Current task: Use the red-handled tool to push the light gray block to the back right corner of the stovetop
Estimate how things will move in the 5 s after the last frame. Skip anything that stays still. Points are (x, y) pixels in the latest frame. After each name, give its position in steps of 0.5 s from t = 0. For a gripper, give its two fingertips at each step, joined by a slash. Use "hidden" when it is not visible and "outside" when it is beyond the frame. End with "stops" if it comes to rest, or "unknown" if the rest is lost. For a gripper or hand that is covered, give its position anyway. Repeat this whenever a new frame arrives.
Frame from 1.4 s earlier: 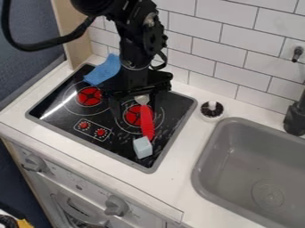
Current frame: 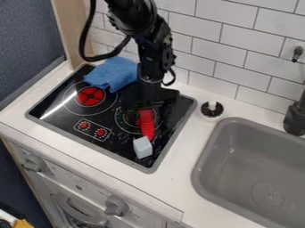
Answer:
red-handled metal utensil: (146, 117) (149, 117) (151, 111) (152, 129) (152, 170) (152, 199) (150, 178) (149, 158) (147, 137) (161, 137) (175, 137)
black robot gripper: (131, 124)/(165, 120) (138, 126)/(162, 123) (142, 121)/(161, 119) (141, 140)/(162, 137) (140, 180)/(164, 178) (139, 209)/(165, 207) (139, 190)/(163, 187) (140, 172)/(162, 167) (141, 153)/(161, 148) (154, 153)/(174, 147) (168, 152)/(188, 147)

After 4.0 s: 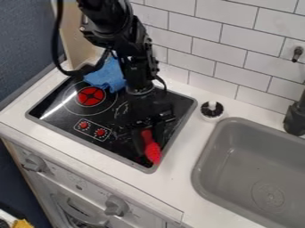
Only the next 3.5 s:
red-handled metal utensil: (147, 137) (161, 137) (175, 137) (173, 135) (152, 131) (135, 133) (131, 138) (131, 138)
black robot gripper: (141, 153)/(161, 148) (154, 153)/(174, 147) (168, 152)/(188, 147) (166, 149)/(185, 144) (144, 145)/(163, 140) (126, 145)/(145, 142) (119, 149)/(144, 146) (113, 149)/(147, 143)

